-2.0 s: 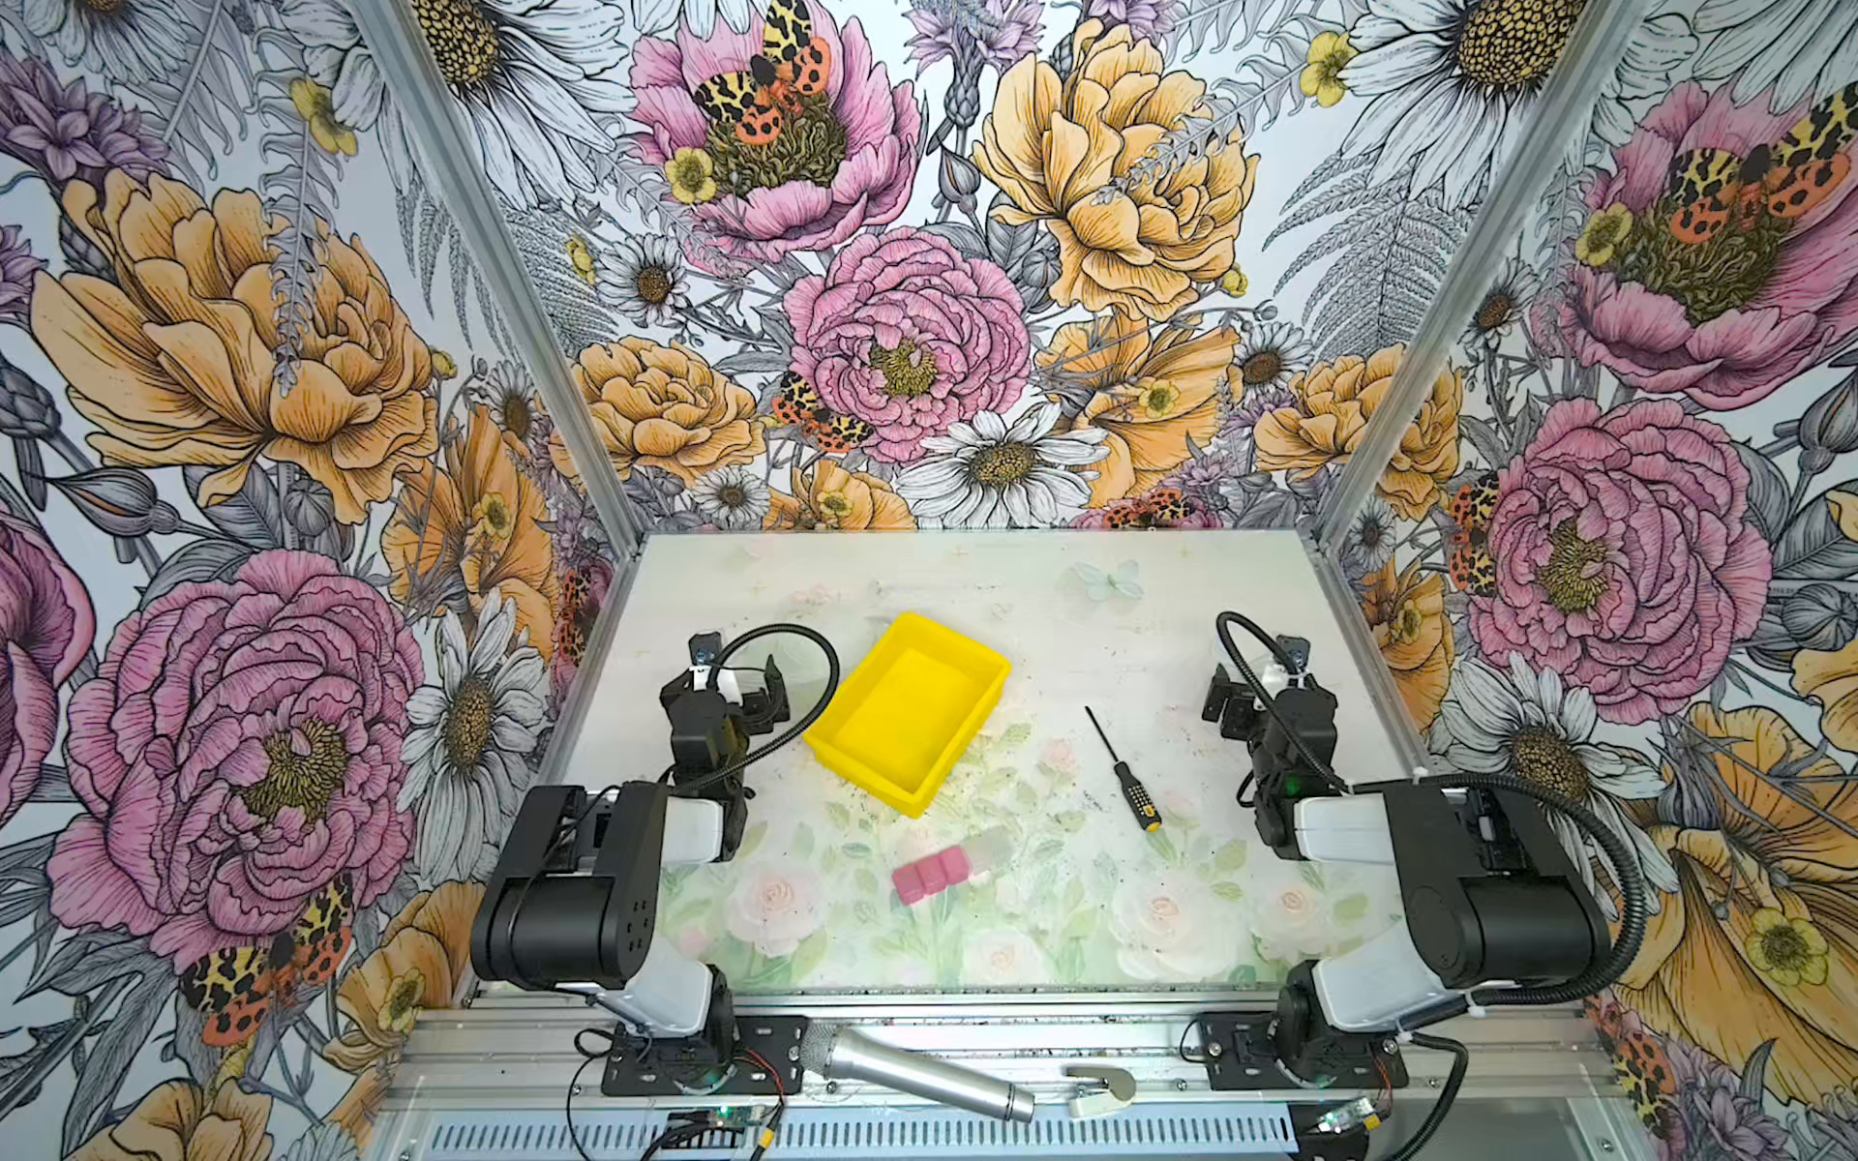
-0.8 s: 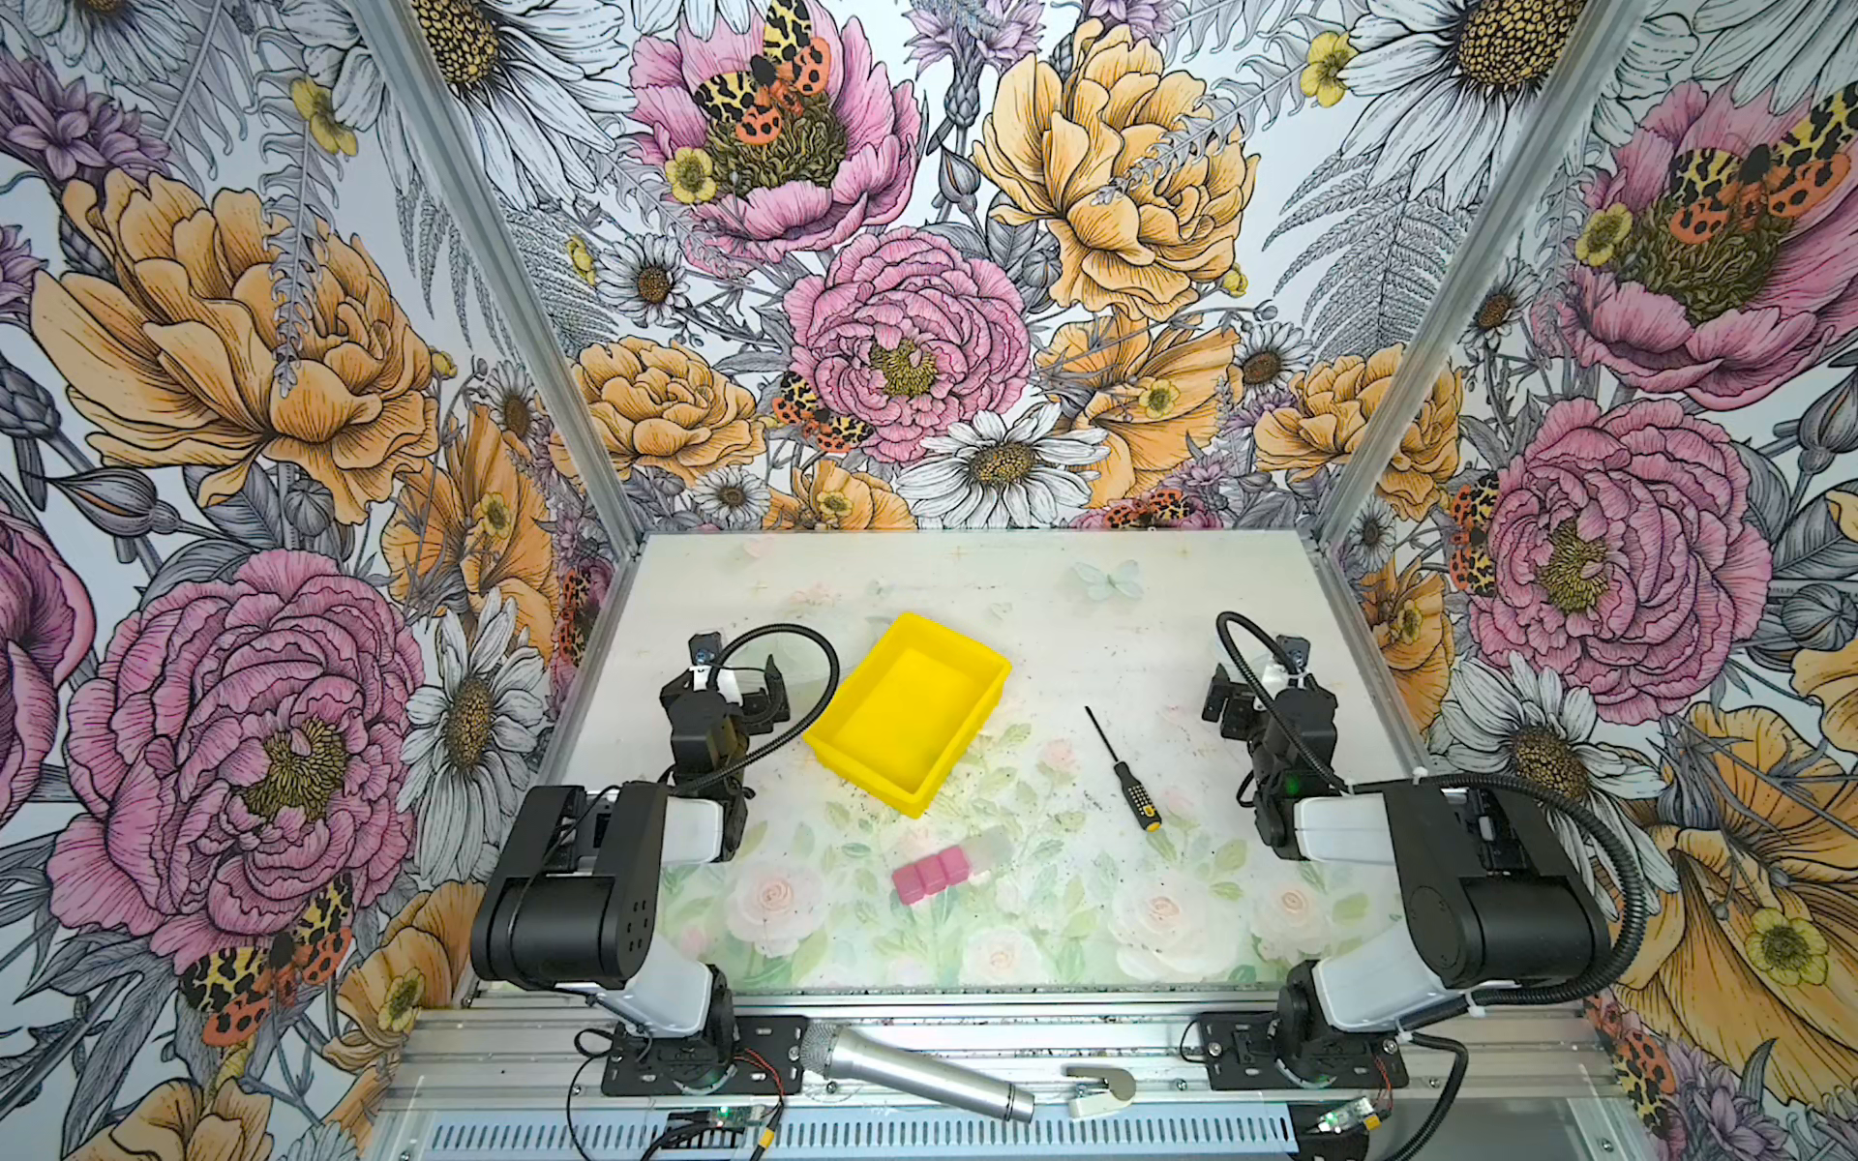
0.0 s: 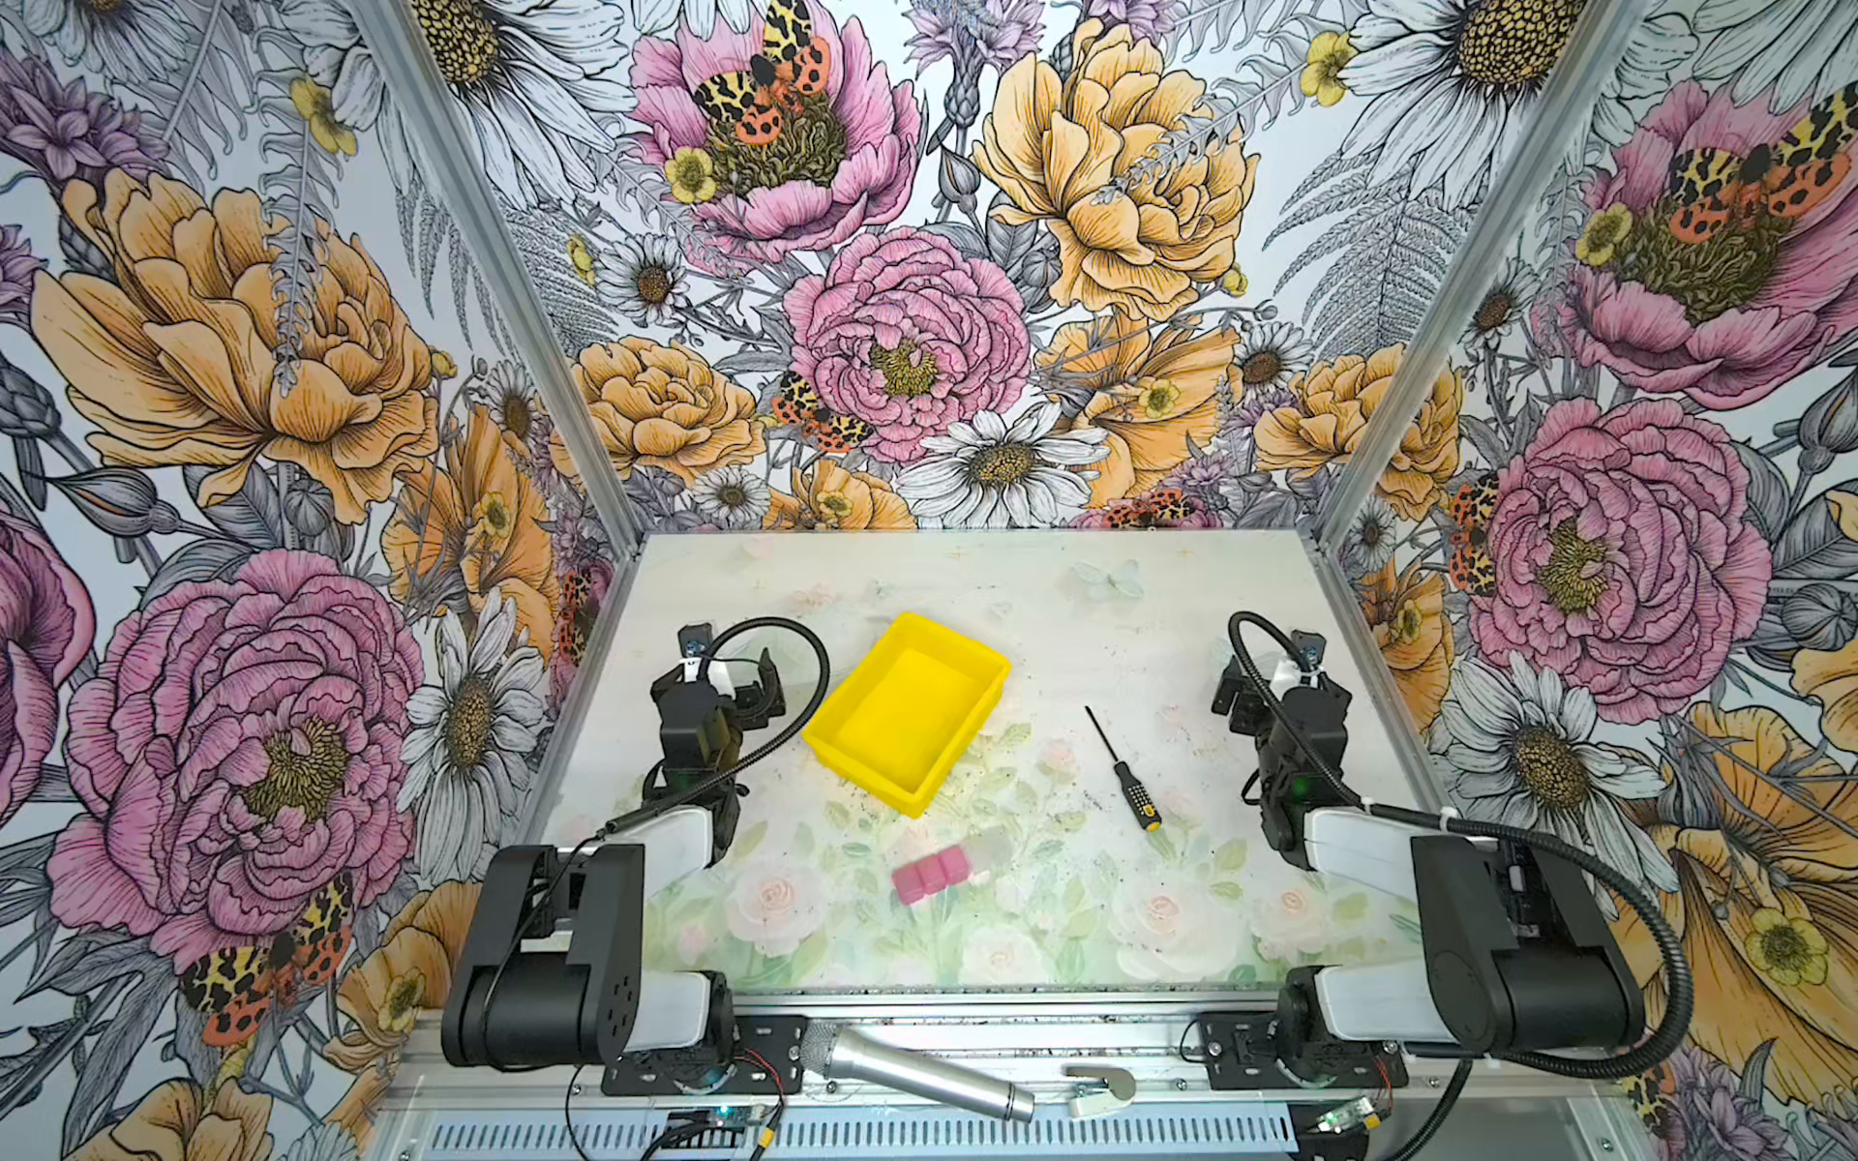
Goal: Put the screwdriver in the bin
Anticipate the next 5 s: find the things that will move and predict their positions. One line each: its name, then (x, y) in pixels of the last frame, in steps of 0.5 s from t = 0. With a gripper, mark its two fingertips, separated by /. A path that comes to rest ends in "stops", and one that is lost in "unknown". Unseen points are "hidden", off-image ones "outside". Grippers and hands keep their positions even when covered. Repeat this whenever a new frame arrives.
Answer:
robot's left gripper: (692, 664)/(766, 654) (686, 669)/(762, 649) (726, 711)/(795, 679) (799, 738)/(868, 718) (827, 736)/(894, 723) stops
robot's right gripper: (1235, 660)/(1313, 676) (1258, 648)/(1336, 677) (1213, 676)/(1286, 709) (1150, 703)/(1223, 725) (1107, 737)/(1176, 750) (1095, 754)/(1155, 764) (1106, 777)/(1155, 784) (1117, 788)/(1157, 793) (1121, 792)/(1154, 797) (1119, 801)/(1153, 805) (1127, 807)/(1150, 810)

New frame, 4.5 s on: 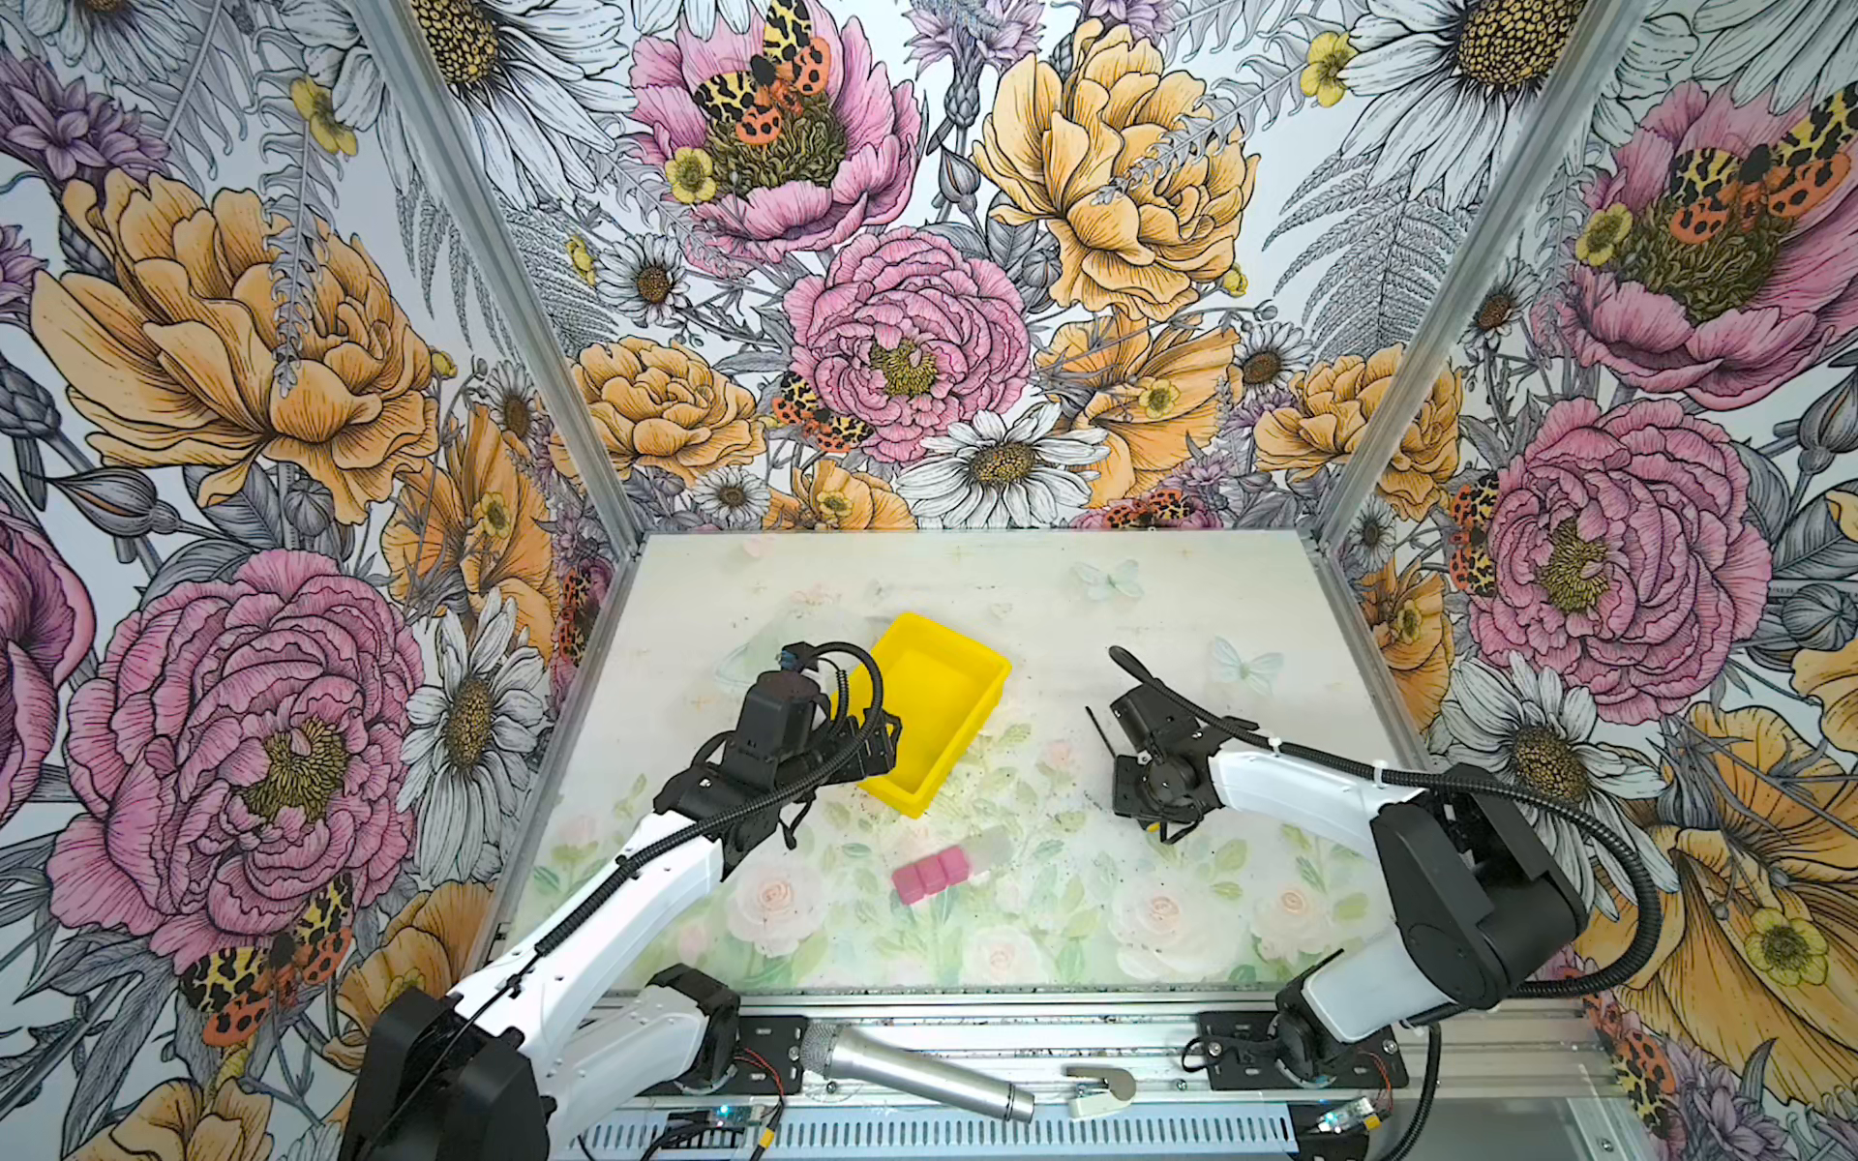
black and yellow screwdriver: (1124, 769) (1119, 738) (1115, 707) (1034, 627) (992, 627) (969, 628) (959, 631) (951, 639) (942, 646) (897, 618) (871, 624)
robot's left gripper: (831, 737)/(898, 726) (835, 740)/(902, 730) (856, 711)/(923, 703) (919, 655)/(970, 640) (954, 645)/(997, 629) (959, 647)/(986, 635) (961, 648)/(985, 638) (958, 639)/(970, 633) (940, 634)/(952, 628) (900, 634)/(914, 630) (868, 636)/(885, 637)
robot's right gripper: (1120, 799)/(1152, 804) (1126, 806)/(1151, 809) (1118, 765)/(1137, 765) (1025, 674)/(1041, 673) (974, 676)/(988, 675) (966, 673)/(980, 672) (956, 675)/(969, 673) (948, 670)/(961, 668) (934, 674)/(982, 666) (961, 657)/(1024, 646) (969, 666)/(1033, 656)

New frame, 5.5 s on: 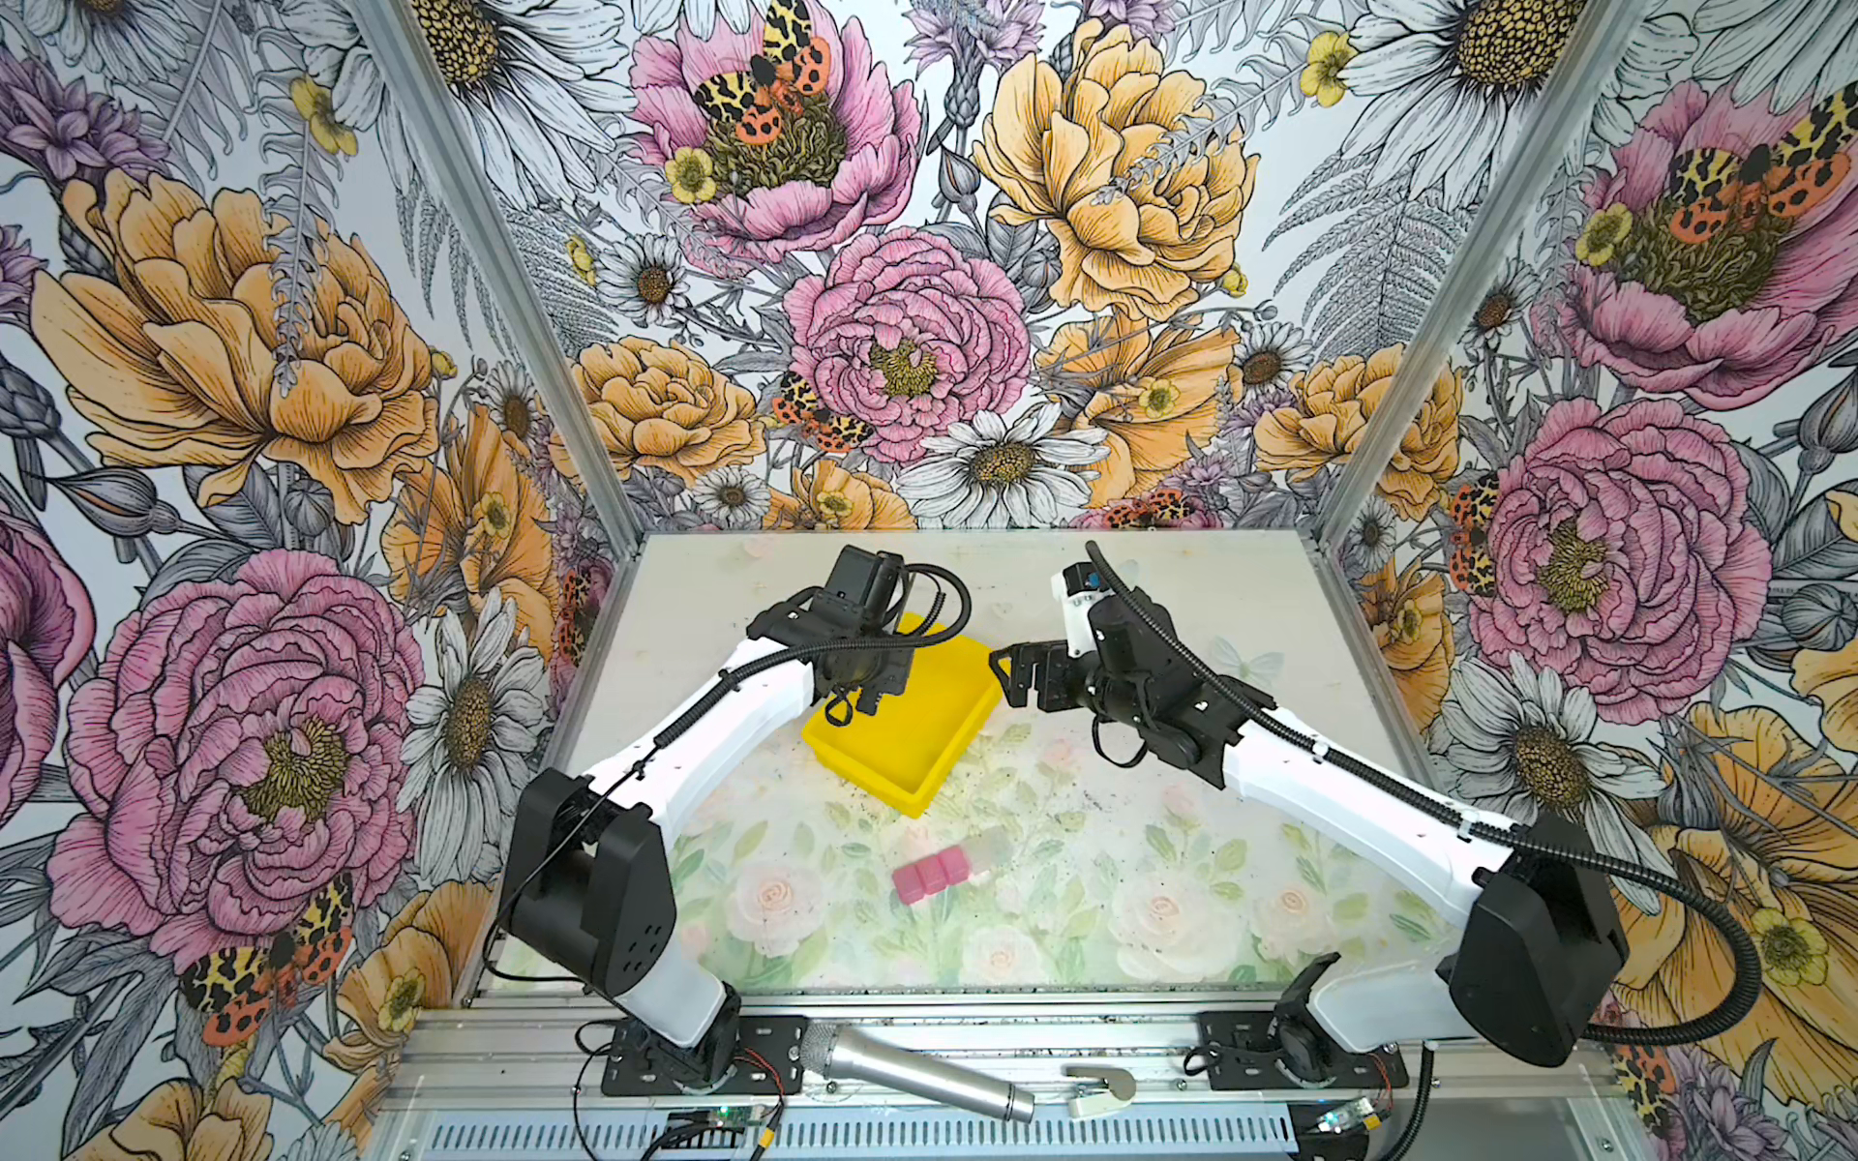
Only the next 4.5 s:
black and yellow screwdriver: (886, 647) (894, 670) (900, 689) (909, 707) (917, 726) stops
robot's left gripper: (878, 657)/(894, 661) (883, 684)/(899, 688) (894, 705)/(909, 710) (905, 731)/(920, 735) (909, 736)/(923, 740) (901, 717)/(939, 724) (877, 674)/(947, 688) (688, 680)/(765, 660) (675, 706)/(750, 691) (697, 688)/(768, 678)
robot's right gripper: (993, 658)/(1059, 651) (1007, 669)/(1073, 665) (1015, 674)/(1082, 672) (1018, 671)/(1086, 671) (1027, 667)/(1096, 669) (1071, 649)/(1142, 659) (1135, 633)/(1209, 652) (1250, 678)/(1329, 712) (1230, 693)/(1308, 710) (1217, 679)/(1290, 690)

